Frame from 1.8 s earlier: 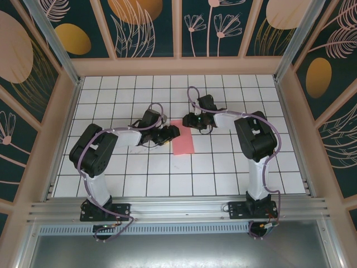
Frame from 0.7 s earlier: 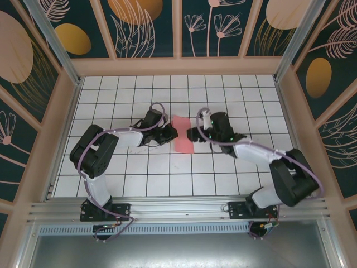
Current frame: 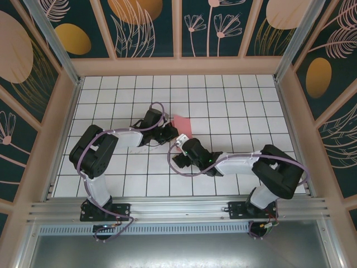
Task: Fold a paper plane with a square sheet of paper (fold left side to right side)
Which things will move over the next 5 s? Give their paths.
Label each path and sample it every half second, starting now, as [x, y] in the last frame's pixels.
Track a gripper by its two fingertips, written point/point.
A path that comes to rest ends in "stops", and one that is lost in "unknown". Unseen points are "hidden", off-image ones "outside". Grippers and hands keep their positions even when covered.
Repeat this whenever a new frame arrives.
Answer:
robot's left gripper: [179, 134]/[179, 134] [179, 134]/[180, 133] [167, 133]/[173, 129] [176, 118]/[179, 116] [182, 124]/[185, 123] [182, 125]/[184, 124] [182, 125]/[184, 124] [182, 125]/[184, 124] [181, 123]/[185, 121] [168, 113]/[171, 112] [179, 130]/[181, 129]
robot's right gripper: [176, 156]/[188, 144] [177, 148]/[181, 143] [179, 148]/[179, 148] [177, 144]/[177, 144] [178, 144]/[178, 143] [182, 139]/[183, 139] stops

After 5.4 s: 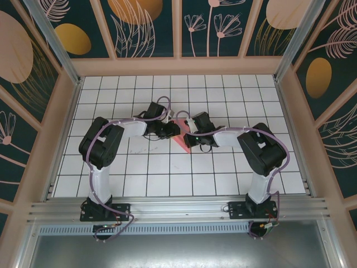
robot's right gripper: [185, 140]/[185, 140] [185, 140]/[185, 140] [184, 137]/[185, 136] [182, 130]/[185, 130] [181, 146]/[183, 146] [182, 150]/[183, 150] [182, 151]/[184, 151] [187, 153]/[187, 153] [185, 149]/[185, 149] [187, 151]/[187, 151] [188, 151]/[188, 151]

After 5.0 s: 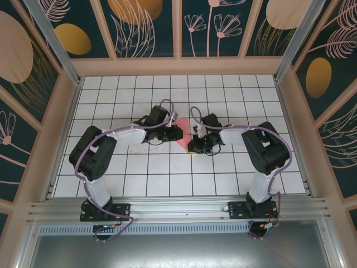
robot's left gripper: [182, 135]/[184, 135] [186, 143]/[187, 143] [184, 144]/[185, 143] [176, 138]/[176, 138] [169, 134]/[170, 134] [158, 128]/[162, 126] [165, 137]/[171, 133] [168, 140]/[175, 136] [171, 138]/[177, 134] [175, 133]/[178, 130] [176, 131]/[179, 129]
robot's right gripper: [188, 151]/[188, 151] [188, 151]/[188, 152] [188, 152]/[188, 152] [187, 152]/[188, 152] [187, 151]/[188, 152] [187, 150]/[188, 150] [185, 133]/[191, 132] [188, 135]/[188, 135] [189, 135]/[189, 135] [188, 132]/[194, 131] [180, 143]/[188, 140]

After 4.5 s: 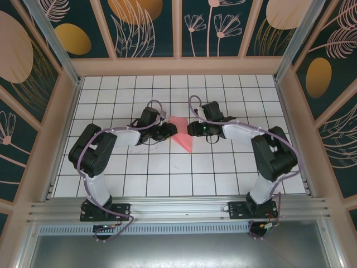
robot's left gripper: [175, 132]/[178, 130] [176, 131]/[179, 129] [177, 130]/[179, 128] [176, 129]/[179, 126] [162, 123]/[167, 119] [170, 131]/[174, 128] [176, 130]/[180, 127] [174, 126]/[178, 124] [174, 131]/[178, 129] stops
robot's right gripper: [189, 131]/[195, 130] [180, 144]/[188, 140] [181, 147]/[187, 144] [184, 146]/[186, 145] [184, 146]/[184, 146] [182, 144]/[182, 144] [182, 146]/[182, 146] stops

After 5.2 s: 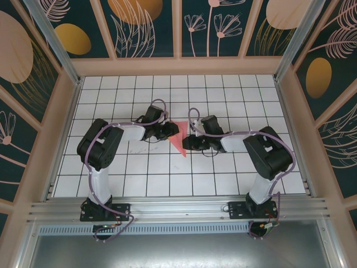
robot's left gripper: [175, 133]/[179, 131] [175, 133]/[179, 131] [175, 133]/[179, 131] [175, 133]/[179, 131] [175, 133]/[179, 131] [175, 133]/[179, 131] [175, 133]/[179, 130] [178, 126]/[180, 125] [184, 129]/[186, 128] [181, 130]/[183, 129] [181, 131]/[183, 130]
robot's right gripper: [181, 146]/[184, 146] [182, 135]/[187, 136] [181, 137]/[184, 138] [182, 138]/[182, 138] [184, 138]/[184, 139] stops

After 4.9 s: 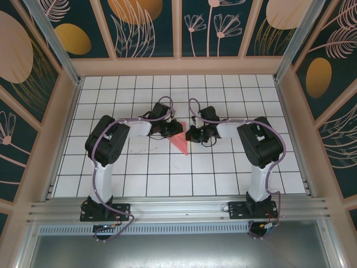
robot's right gripper: [185, 139]/[185, 139] [186, 130]/[188, 131] [177, 144]/[177, 144] [179, 149]/[179, 149] [179, 150]/[179, 150] [180, 152]/[180, 152] [183, 156]/[183, 156] [183, 149]/[183, 149] stops

